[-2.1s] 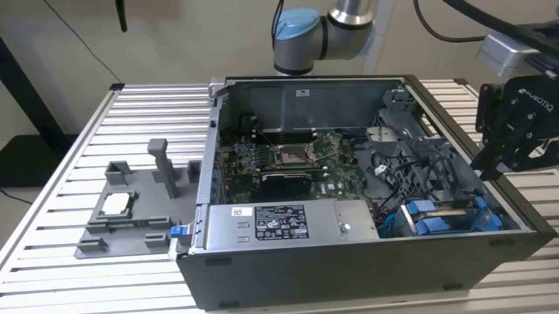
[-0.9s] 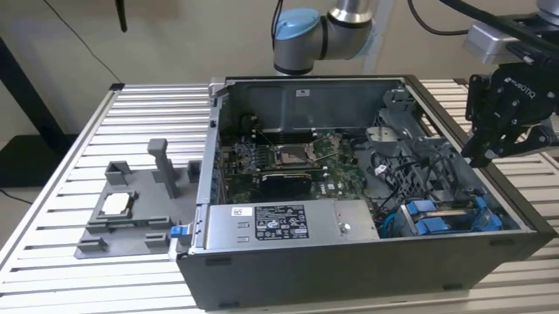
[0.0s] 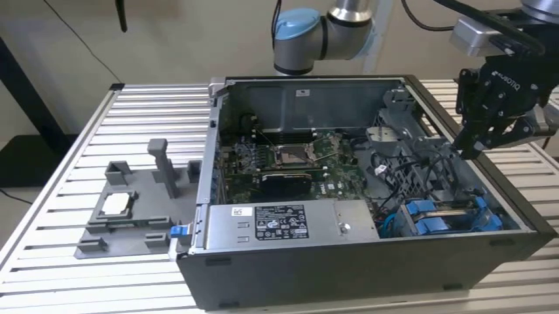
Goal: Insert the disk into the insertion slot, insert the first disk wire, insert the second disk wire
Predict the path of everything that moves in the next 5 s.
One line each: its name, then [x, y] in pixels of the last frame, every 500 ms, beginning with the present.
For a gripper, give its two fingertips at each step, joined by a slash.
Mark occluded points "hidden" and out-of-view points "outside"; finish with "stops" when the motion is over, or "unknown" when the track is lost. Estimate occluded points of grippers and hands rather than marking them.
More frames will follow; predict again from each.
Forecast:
gripper: [457, 149]/[464, 158] [446, 149]/[452, 158] [435, 150]/[441, 159] [424, 150]/[430, 159] [423, 150]/[429, 159] [427, 151]/[433, 160] [424, 153]/[431, 162] stops

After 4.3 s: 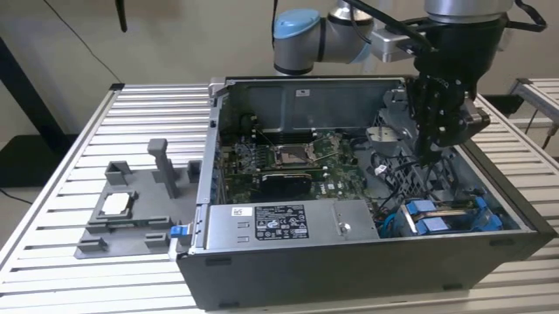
gripper: [422, 154]/[428, 161] [423, 155]/[429, 162] [420, 155]/[427, 162] [419, 155]/[426, 162] [417, 154]/[425, 162] [415, 154]/[422, 161] [413, 154]/[421, 160] [410, 153]/[418, 160] [408, 154]/[415, 159] stops

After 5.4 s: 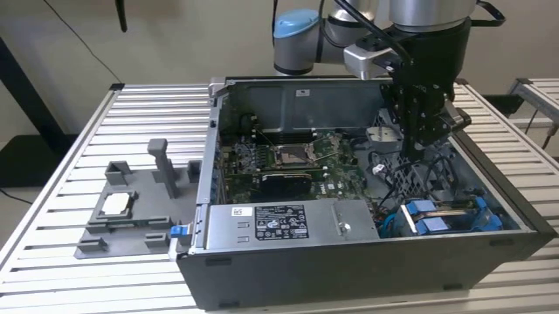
gripper: [410, 155]/[413, 158] [409, 155]/[412, 158] [405, 154]/[411, 160] [405, 155]/[411, 160] [407, 158]/[410, 161] [411, 165]/[414, 167] [418, 170]/[421, 172] [423, 174]/[426, 176] stops

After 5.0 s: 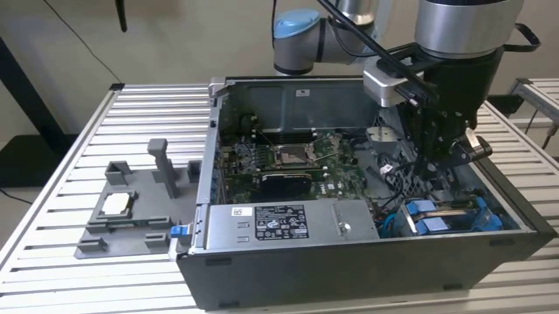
black disk cable with white tag: [401, 168] [403, 169] [405, 170] [406, 171] stops
gripper: [422, 174]/[424, 177] [425, 178]/[427, 181] [429, 182]/[432, 185] [429, 185]/[431, 188] [433, 187]/[436, 190] stops

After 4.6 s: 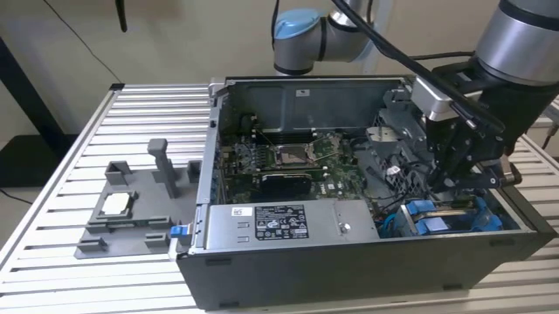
gripper: [434, 185]/[437, 188] [438, 186]/[440, 189] [442, 187]/[444, 190] [440, 188]/[443, 191] [439, 188]/[442, 192] [441, 188]/[444, 192] [443, 190]/[446, 194] stops

